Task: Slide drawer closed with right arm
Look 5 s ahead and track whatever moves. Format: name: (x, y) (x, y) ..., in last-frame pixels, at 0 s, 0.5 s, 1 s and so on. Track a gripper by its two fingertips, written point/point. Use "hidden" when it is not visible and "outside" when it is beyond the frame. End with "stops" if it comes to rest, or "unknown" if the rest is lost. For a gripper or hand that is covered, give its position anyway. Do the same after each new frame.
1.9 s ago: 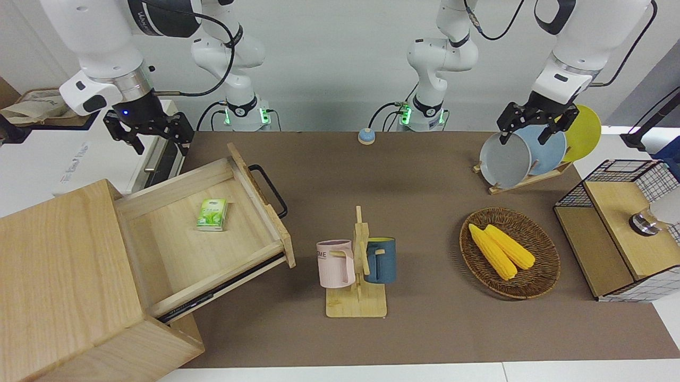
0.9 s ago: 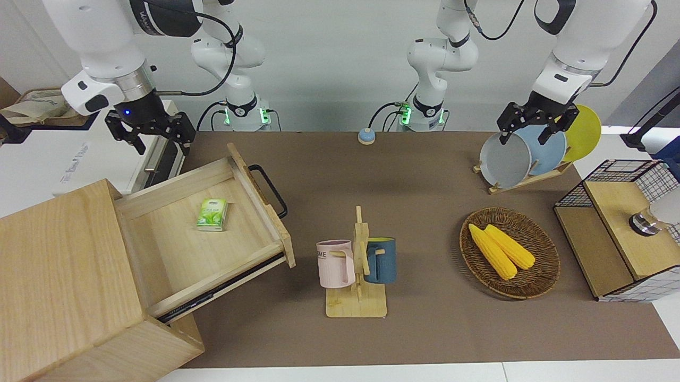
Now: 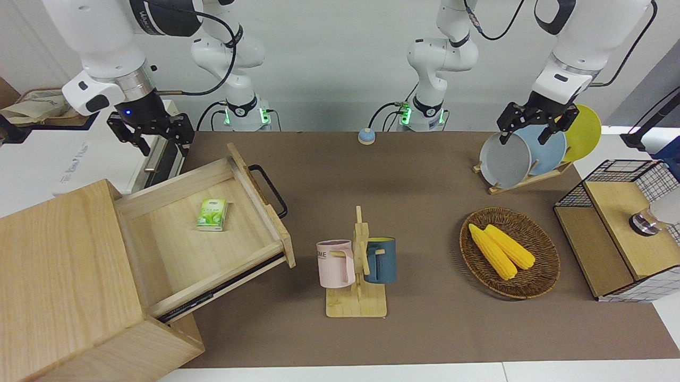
wooden drawer with black handle: (202, 231) (202, 231) (202, 231) (202, 231) (202, 231) (202, 231) (202, 231) (202, 231) (202, 231) (198, 233) (185, 240)
small green packet: (212, 214) (212, 214) (212, 214) (212, 214) (212, 214) (212, 214) (212, 214) (212, 214) (212, 214) (208, 216) (195, 222)
robot's right gripper: (158, 155)/(178, 155) (169, 156)/(169, 156) (178, 155)/(178, 155) (209, 147)/(210, 147) (240, 142)/(240, 142) (259, 142)/(259, 142) (282, 164)/(282, 164) (295, 184)/(296, 185) (298, 198)/(298, 198) (295, 204)/(295, 205) (288, 214)/(288, 215)

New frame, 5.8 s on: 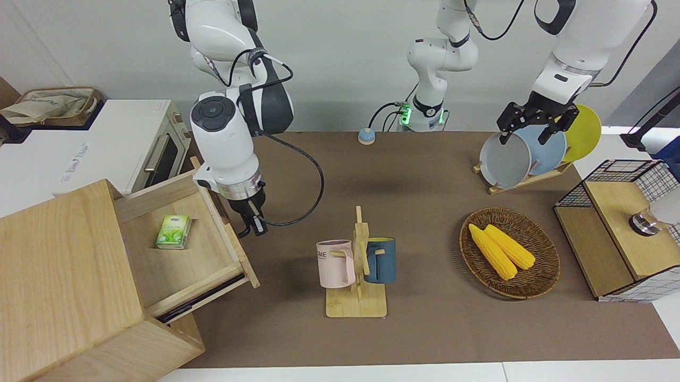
wooden drawer with black handle: (165, 249) (147, 258) (129, 267) (115, 274) (103, 280) (92, 286) stops
small green packet: (173, 231) (154, 240) (135, 249) hidden hidden hidden hidden hidden hidden hidden hidden
robot's right gripper: (263, 231)/(263, 232) (236, 238)/(236, 238) (221, 241)/(221, 241) (199, 245)/(199, 245) (180, 247)/(181, 247) (179, 247)/(179, 247) (178, 246)/(178, 246) (179, 246)/(179, 246) (212, 235)/(212, 235) (210, 189)/(210, 189) (188, 159)/(189, 159)

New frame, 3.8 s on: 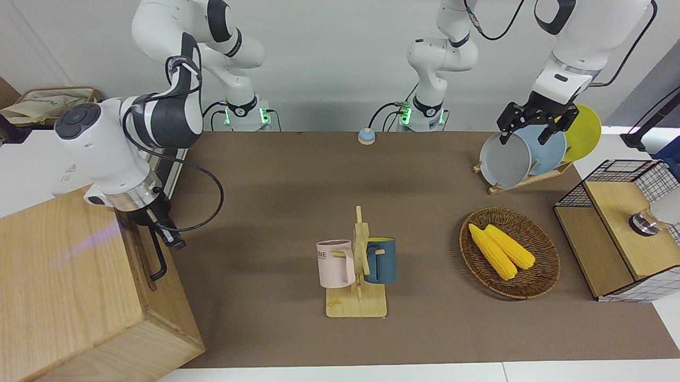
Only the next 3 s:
robot's right gripper: (198, 243)/(198, 244) (215, 209)/(215, 209) (193, 168)/(193, 168) (183, 149)/(184, 149) (180, 146)/(184, 146) (162, 145)/(195, 146) (162, 148)/(202, 149)

